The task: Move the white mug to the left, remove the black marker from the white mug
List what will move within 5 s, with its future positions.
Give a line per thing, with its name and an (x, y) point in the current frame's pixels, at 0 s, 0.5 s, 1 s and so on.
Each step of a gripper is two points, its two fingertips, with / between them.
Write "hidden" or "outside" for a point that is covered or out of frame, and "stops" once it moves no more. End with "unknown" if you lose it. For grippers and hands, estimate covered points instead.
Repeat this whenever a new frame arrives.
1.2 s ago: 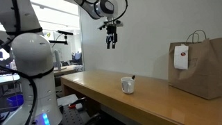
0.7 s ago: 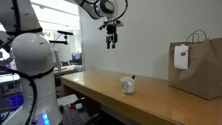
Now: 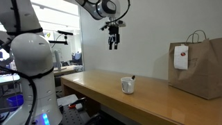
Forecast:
white mug: (128, 85) (128, 85) (128, 85) (128, 85) (128, 85) (130, 85) (130, 83) (126, 77) (122, 73) (119, 74) (116, 75)
black marker: (129, 83) (129, 83) (129, 83) (129, 83) (130, 83) (131, 83) (131, 81) (127, 76) (123, 72) (119, 72) (116, 73)
gripper: (116, 49)/(111, 50) (124, 58)/(120, 57) (120, 69)/(121, 66) (124, 80)/(127, 76) (128, 86)/(130, 81) (130, 86)/(131, 85) (131, 84)/(131, 83) (127, 76)/(126, 75) (124, 73)/(124, 72) (121, 73)/(121, 73) (119, 75)/(119, 75)

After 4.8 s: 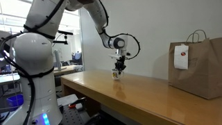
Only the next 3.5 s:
gripper: (120, 74)/(119, 74) (120, 75)/(118, 74) (121, 70)/(115, 69) (117, 67)/(110, 66) (116, 68)/(112, 68) (120, 69)/(114, 69) (118, 71)/(114, 71) (119, 72)/(115, 72)

